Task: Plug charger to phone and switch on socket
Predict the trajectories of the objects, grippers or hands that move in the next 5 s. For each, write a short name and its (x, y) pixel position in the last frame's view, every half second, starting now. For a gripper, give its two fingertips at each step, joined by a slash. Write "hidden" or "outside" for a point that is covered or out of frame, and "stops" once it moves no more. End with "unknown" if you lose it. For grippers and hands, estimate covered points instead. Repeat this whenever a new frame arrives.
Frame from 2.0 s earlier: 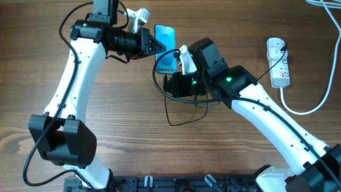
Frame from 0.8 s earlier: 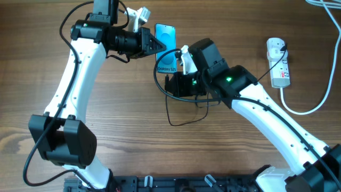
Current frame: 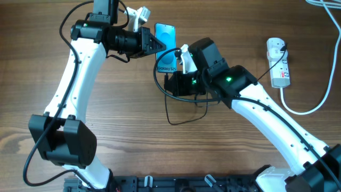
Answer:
blue Galaxy S25 phone: (166, 47) (166, 48) (167, 49) (168, 49) (168, 49) (167, 49) (167, 49) (167, 49) (166, 49) (165, 49) (166, 54)

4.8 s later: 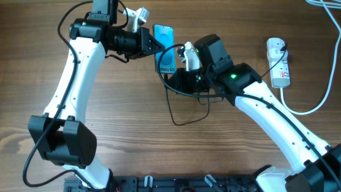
blue Galaxy S25 phone: (165, 49) (169, 63) (174, 78) (183, 76) (182, 83) stops
black charger cable plug: (166, 76) (169, 88) (172, 100) (183, 98) (180, 104) stops
robot's left gripper: (164, 50)/(164, 50) (160, 59)/(161, 59) (173, 77)/(173, 76) (183, 77)/(183, 77) (172, 83)/(181, 80) (128, 66)/(152, 59) (122, 58)/(146, 50) stops
robot's right gripper: (167, 83)/(167, 83) (169, 85)/(187, 86) (183, 93)/(208, 94) (182, 92)/(207, 93) (182, 92)/(207, 93) (221, 79)/(246, 88) (305, 51)/(325, 72) (296, 63)/(313, 81) (288, 63)/(304, 81) (288, 63)/(304, 81) (286, 61)/(302, 79)

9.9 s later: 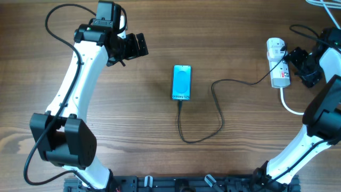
robot's right gripper: (287, 63)/(303, 80) (286, 61)/(302, 79) (286, 61)/(302, 79) (286, 61)/(302, 79) (286, 61)/(302, 79) (286, 65)/(303, 82) (318, 51)/(337, 77) (259, 82)/(281, 102) (251, 81)/(273, 100) (239, 70)/(260, 84) (233, 98)/(261, 88)

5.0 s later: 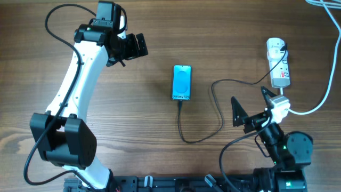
robot's left gripper: (121, 58)/(146, 50) (121, 58)/(146, 50) (121, 58)/(146, 50) (121, 58)/(146, 50) (121, 58)/(146, 50) (118, 59)/(144, 53) (105, 91)/(132, 93) (105, 98)/(132, 105) (95, 96)/(124, 101) (89, 102)/(118, 102) (86, 102)/(115, 102)
robot's right gripper: (233, 98)/(261, 88) (238, 99)/(268, 91) (240, 100)/(270, 96) stops

